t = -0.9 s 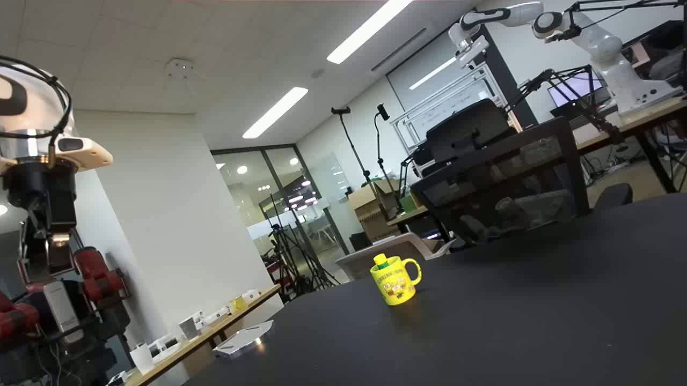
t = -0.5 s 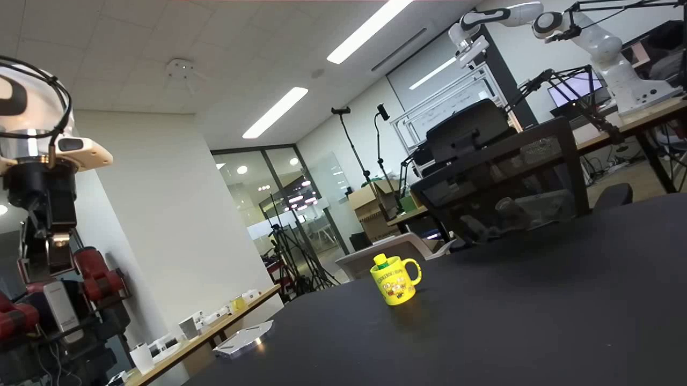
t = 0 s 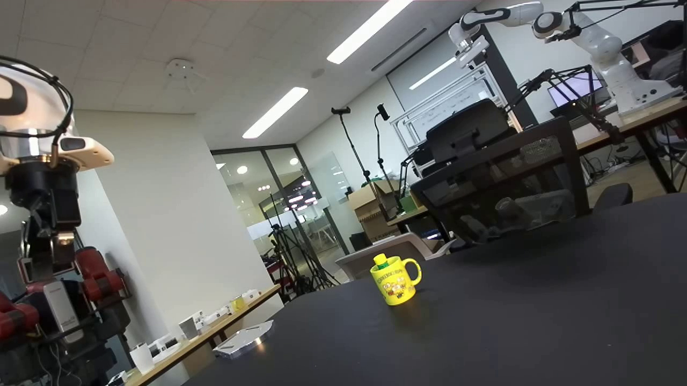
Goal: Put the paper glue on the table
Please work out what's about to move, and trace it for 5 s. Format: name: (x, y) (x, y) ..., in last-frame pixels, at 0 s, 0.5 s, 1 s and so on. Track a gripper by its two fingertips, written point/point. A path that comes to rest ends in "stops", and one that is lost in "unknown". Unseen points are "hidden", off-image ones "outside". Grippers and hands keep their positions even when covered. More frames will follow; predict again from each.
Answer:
gripper: (66, 261)/(46, 277) (157, 239)/(128, 258) (261, 206)/(233, 226) (293, 195)/(265, 215) (306, 191)/(278, 211) (352, 189)/(325, 207) (377, 202)/(351, 217) (387, 228)/(361, 240) (391, 245)/(364, 256) (392, 259)/(372, 265) (384, 259)/(374, 262)

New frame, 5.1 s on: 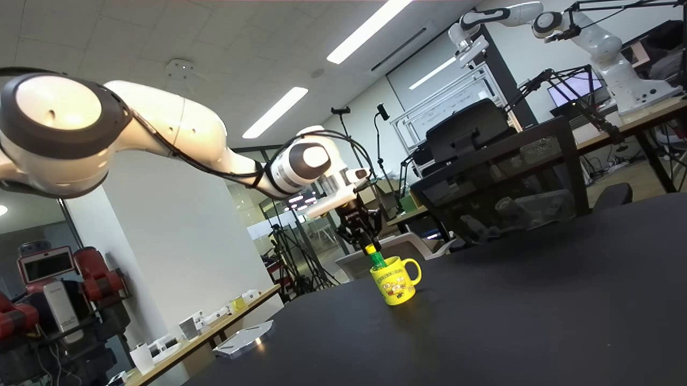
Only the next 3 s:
green and yellow glue stick: (383, 268) (350, 229) (324, 240) (316, 293) (316, 323) (320, 337) (320, 340)
gripper: (380, 251)/(370, 255) (349, 211)/(340, 216) (323, 223)/(313, 228) (315, 273)/(304, 277) (315, 302)/(304, 305) (320, 316)/(308, 319) (322, 310)/(303, 315)

